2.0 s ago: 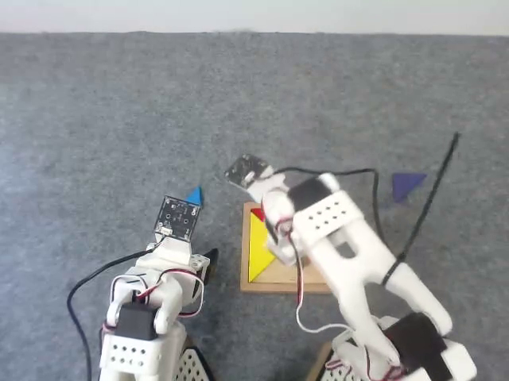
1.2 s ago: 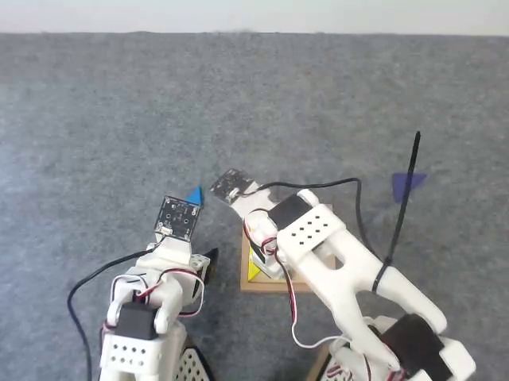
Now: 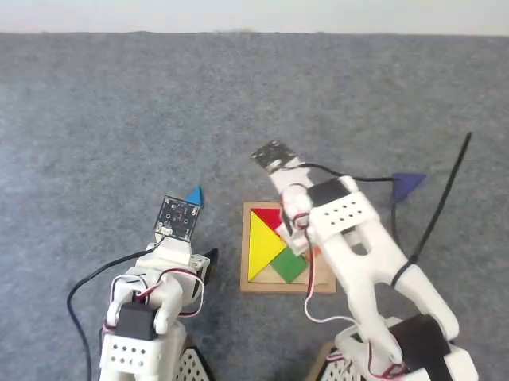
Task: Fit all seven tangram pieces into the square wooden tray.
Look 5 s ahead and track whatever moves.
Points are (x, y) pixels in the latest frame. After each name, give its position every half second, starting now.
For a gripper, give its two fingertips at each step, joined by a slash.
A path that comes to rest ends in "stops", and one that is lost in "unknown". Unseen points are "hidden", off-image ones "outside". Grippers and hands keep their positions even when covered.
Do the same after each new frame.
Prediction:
purple triangle piece: (406, 184) (406, 184) hidden hidden hidden (410, 193) (404, 202) (401, 207) stops
right gripper: (298, 250)/(320, 237) (356, 230)/(381, 225) (384, 213)/(411, 213) (387, 196)/(416, 201) (386, 181)/(419, 191) (386, 166)/(421, 181) (395, 175)/(427, 194) (393, 182)/(425, 196) (399, 187)/(431, 198) (407, 192)/(440, 202) (412, 195)/(444, 204)

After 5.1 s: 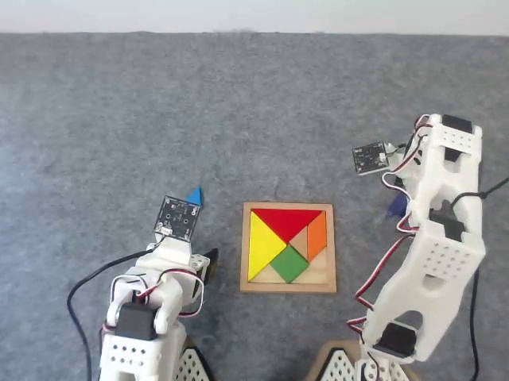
purple triangle piece: (402, 206) (402, 206) (393, 211) (387, 216) (387, 216) hidden (385, 215) (380, 212) (375, 210) (357, 216) (318, 236)
right gripper: (413, 195)/(444, 205) (409, 195)/(442, 203) (399, 199)/(432, 199) (392, 211)/(421, 199) (389, 226)/(410, 206) (390, 230)/(401, 204) (393, 228)/(397, 201) (386, 228)/(391, 200) (379, 228)/(384, 200) (355, 230)/(365, 208) (302, 235)/(326, 226)

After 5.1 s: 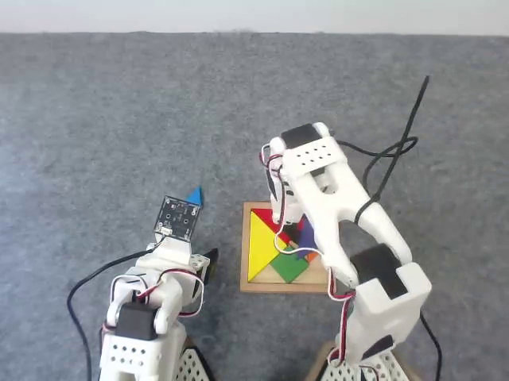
purple triangle piece: (310, 240) (311, 242) (312, 244) (314, 244) (319, 234) (321, 230) (316, 237) (309, 245) (309, 246) (309, 247) (313, 259)
right gripper: (292, 237)/(318, 230) (293, 242)/(319, 235) (294, 247)/(320, 240) (299, 248)/(324, 240) (319, 229)/(340, 224) (329, 222)/(347, 217) (325, 232)/(341, 226) (320, 237)/(335, 231) (313, 238)/(329, 232) (306, 240)/(322, 233) (310, 254)/(325, 246)

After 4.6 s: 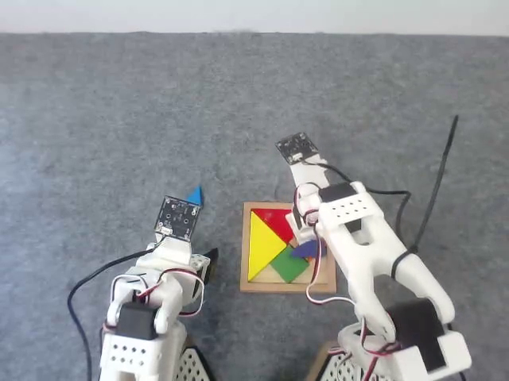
purple triangle piece: (310, 248) (313, 261) (316, 266) (316, 266) (316, 267) (315, 271) (314, 272) stops
left gripper: (205, 256)/(216, 250) (205, 256)/(216, 250) (205, 256)/(216, 250) (205, 256)/(216, 250) (205, 256)/(216, 250) (205, 256)/(216, 250) (205, 256)/(216, 250) (205, 256)/(216, 250) (205, 256)/(216, 250) (206, 256)/(218, 250) (186, 243)/(199, 243)
right gripper: (307, 242)/(323, 235) (311, 257)/(325, 249) (306, 268)/(320, 259) (306, 268)/(319, 259) (307, 268)/(321, 259) (309, 268)/(323, 260) (318, 273)/(331, 265) (331, 276)/(345, 269) (344, 263)/(359, 259) (373, 280)/(386, 278) (380, 283)/(393, 282)

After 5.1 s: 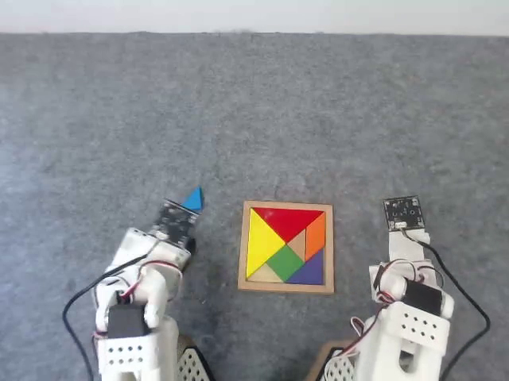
small blue triangle piece: (192, 202) (192, 202) (192, 202) (191, 202) (190, 203) (188, 204) hidden hidden hidden (165, 186) (164, 190)
left gripper: (181, 240)/(194, 241) (144, 220)/(165, 228) (148, 193)/(174, 206) (178, 178)/(203, 194) (181, 190)/(207, 209) (183, 196)/(209, 217) (183, 193)/(210, 213) (183, 190)/(211, 209) (173, 182)/(202, 197) (161, 179)/(193, 189) (157, 184)/(180, 193)

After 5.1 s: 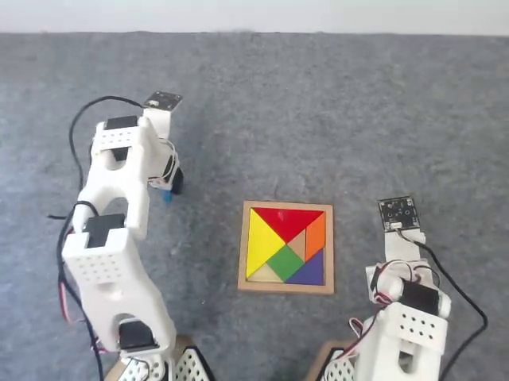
small blue triangle piece: (163, 190) (169, 196) hidden hidden hidden hidden hidden (266, 281) (265, 282) stops
left gripper: (156, 186)/(177, 194) (161, 189)/(179, 201) (226, 252)/(233, 272) (253, 259)/(256, 279) (259, 270)/(259, 290) (260, 278)/(259, 299) (256, 268)/(257, 288) (253, 260)/(257, 275) (255, 267)/(258, 279) (239, 261)/(244, 272) (224, 256)/(233, 264)
right gripper: (378, 283)/(391, 282) (378, 283)/(391, 282) (402, 291)/(414, 292) (422, 305)/(434, 308) (425, 308)/(437, 312) (425, 309)/(437, 312) (425, 309)/(437, 312) (425, 309)/(437, 312) (425, 309)/(437, 312) (421, 306)/(433, 309) (415, 302)/(428, 304)

